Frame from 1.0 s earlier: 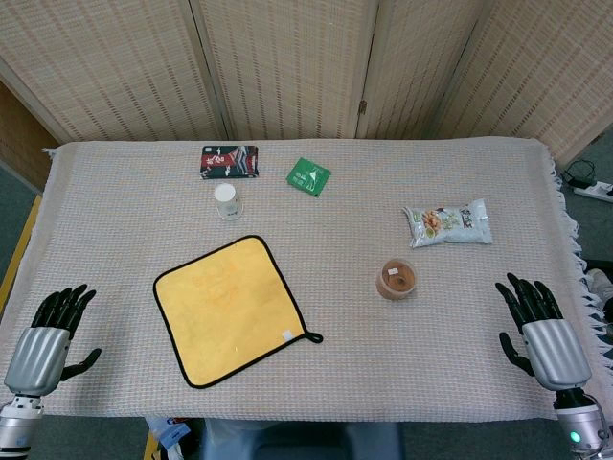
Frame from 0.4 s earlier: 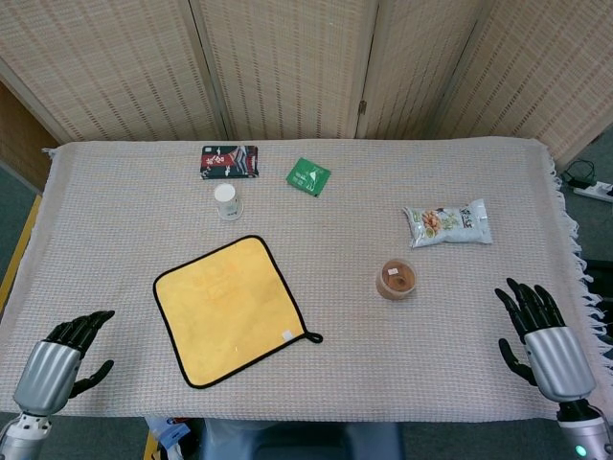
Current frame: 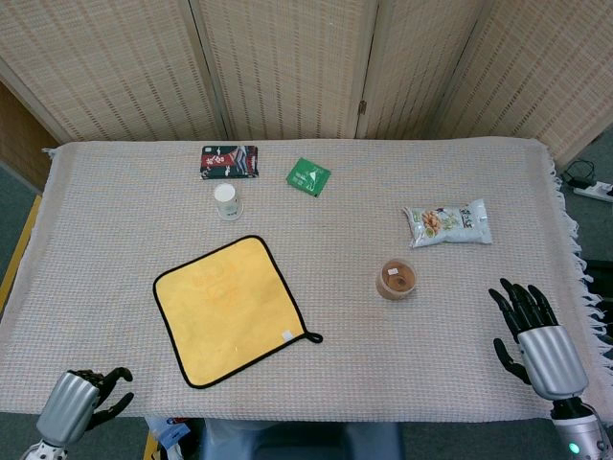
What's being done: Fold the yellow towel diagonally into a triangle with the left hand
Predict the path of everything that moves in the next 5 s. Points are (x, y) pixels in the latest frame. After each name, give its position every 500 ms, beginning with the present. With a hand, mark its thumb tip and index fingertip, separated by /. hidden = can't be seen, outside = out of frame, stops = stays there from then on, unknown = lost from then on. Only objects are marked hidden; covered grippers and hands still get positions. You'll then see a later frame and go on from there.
yellow towel with dark backing: (230, 310) (230, 310) (230, 310) (230, 310) (230, 307) (229, 302) (232, 298) (237, 289) (239, 285) stops
left hand: (132, 394)/(130, 379) (172, 409)/(174, 394) (194, 402)/(198, 386) (198, 387)/(201, 378) (197, 379)/(196, 373) (197, 355)/(196, 348) (212, 310)/(216, 306) (225, 278)/(228, 274) (235, 262)/(238, 258) (243, 255)/(246, 251) (247, 250)/(250, 246)
right hand: (497, 339)/(490, 290) (495, 340)/(488, 291) (499, 338)/(493, 288) (501, 337)/(496, 288) (502, 337)/(497, 287) (502, 337)/(496, 287) (510, 334)/(507, 284) (523, 329)/(524, 278) (527, 325)/(529, 274) (532, 321)/(536, 270) (542, 320)/(548, 269)

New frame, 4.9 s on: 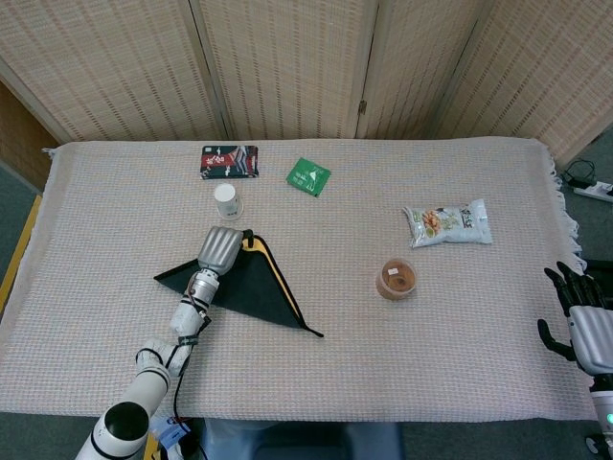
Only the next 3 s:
left hand: (247, 250)/(250, 246) (249, 247)/(252, 242) (249, 243)/(253, 238) (245, 242)/(258, 210) (227, 241)/(244, 197) (189, 303)/(193, 251) (108, 366)/(106, 310)
right hand: (540, 320)/(546, 269) (551, 318)/(558, 267) (556, 318)/(563, 266) (548, 320)/(555, 269) (529, 328)/(529, 276) (506, 339)/(500, 288) (499, 340)/(493, 290)

